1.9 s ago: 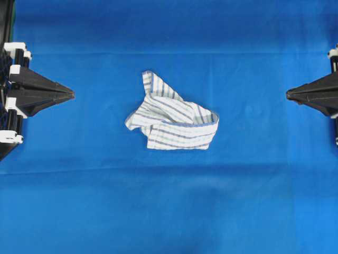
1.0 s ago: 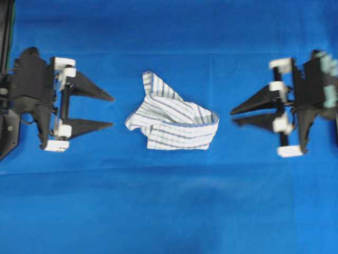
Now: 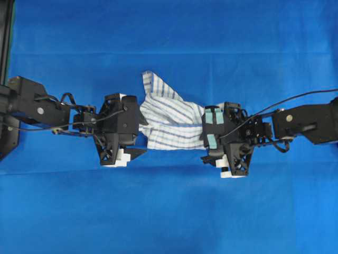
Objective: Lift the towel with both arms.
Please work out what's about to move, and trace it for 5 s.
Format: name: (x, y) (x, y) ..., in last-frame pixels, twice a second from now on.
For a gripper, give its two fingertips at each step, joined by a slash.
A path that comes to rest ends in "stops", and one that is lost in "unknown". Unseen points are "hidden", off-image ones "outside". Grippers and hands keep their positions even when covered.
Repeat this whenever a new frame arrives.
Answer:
blue-striped white towel: (172, 117) (173, 116) (171, 115) (167, 120) (166, 97) (171, 92) (190, 122) stops
robot's left gripper: (151, 121)/(148, 155) (152, 130)/(152, 143) (147, 133)/(147, 136) (147, 119)/(147, 123) (129, 84)/(129, 90) (129, 78)/(129, 88) (125, 50)/(124, 99) (149, 96)/(144, 137) (159, 118)/(155, 152) (163, 128)/(159, 159) (165, 136)/(164, 144)
robot's right gripper: (203, 164)/(201, 133) (198, 158)/(198, 132) (197, 146)/(197, 136) (195, 124)/(195, 111) (212, 88)/(212, 71) (212, 89)/(211, 72) (212, 102)/(212, 53) (214, 138)/(211, 95) (218, 170)/(211, 135) (215, 174)/(210, 142) (212, 165)/(210, 147)

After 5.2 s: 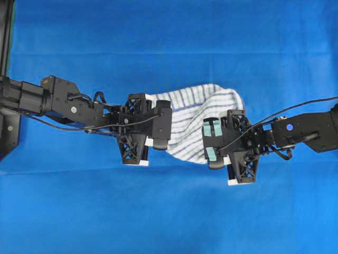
blue-striped white towel: (191, 121) (189, 121) (182, 119) (182, 106) (174, 105) (176, 128) stops
robot's left gripper: (165, 137)/(164, 139) (163, 130)/(163, 132) (142, 101)/(142, 104) (122, 72)/(122, 76) (126, 70)/(125, 74) (116, 48)/(112, 102) (136, 88)/(130, 133) (155, 122)/(148, 159) (163, 131)/(157, 163) (163, 131)/(160, 152) (161, 136)/(160, 139)
robot's right gripper: (211, 161)/(210, 150) (208, 155)/(206, 142) (213, 118)/(212, 103) (218, 88)/(218, 68) (212, 91)/(213, 69) (207, 101)/(209, 46) (206, 134)/(207, 88) (210, 160)/(212, 124) (209, 170)/(209, 137) (208, 163)/(209, 134) (207, 151)/(208, 141)

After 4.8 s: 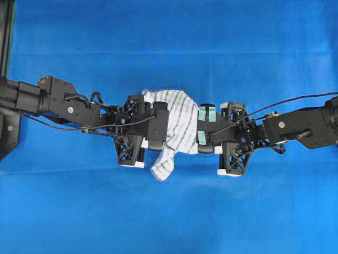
blue-striped white towel: (175, 128) (172, 128) (151, 111) (142, 99) (143, 97) (163, 118) (169, 125) (169, 125) (168, 124) (167, 123) (164, 123)
robot's left gripper: (162, 137)/(162, 140) (152, 129)/(152, 132) (128, 93)/(128, 97) (112, 67)/(111, 73) (114, 60)/(113, 76) (118, 37)/(113, 95) (132, 90)/(126, 134) (134, 116)/(128, 153) (141, 125)/(136, 157) (140, 136)/(139, 143) (135, 133)/(135, 136)
robot's right gripper: (208, 151)/(208, 141) (200, 144)/(201, 133) (203, 95)/(205, 81) (206, 69)/(208, 51) (206, 69)/(209, 51) (204, 86)/(213, 29) (206, 127)/(211, 83) (198, 165)/(198, 128) (190, 168)/(189, 135) (188, 153)/(187, 142) (188, 141)/(188, 130)

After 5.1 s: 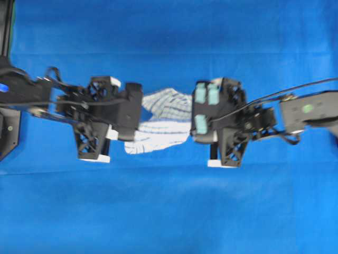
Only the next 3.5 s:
blue-striped white towel: (163, 122) (168, 104) (167, 81) (163, 77) (158, 90) (155, 127) (155, 135) (155, 135)
robot's left gripper: (133, 129)/(133, 132) (114, 96)/(113, 101) (102, 70)/(102, 75) (103, 61)/(103, 67) (101, 35)/(96, 88) (108, 53)/(103, 106) (125, 93)/(121, 134) (129, 116)/(125, 152)
robot's right gripper: (190, 134)/(190, 122) (207, 87)/(209, 70) (220, 56)/(223, 36) (222, 54)/(226, 34) (217, 75)/(228, 13) (216, 86)/(226, 28) (207, 130)/(211, 86) (203, 148)/(204, 111)

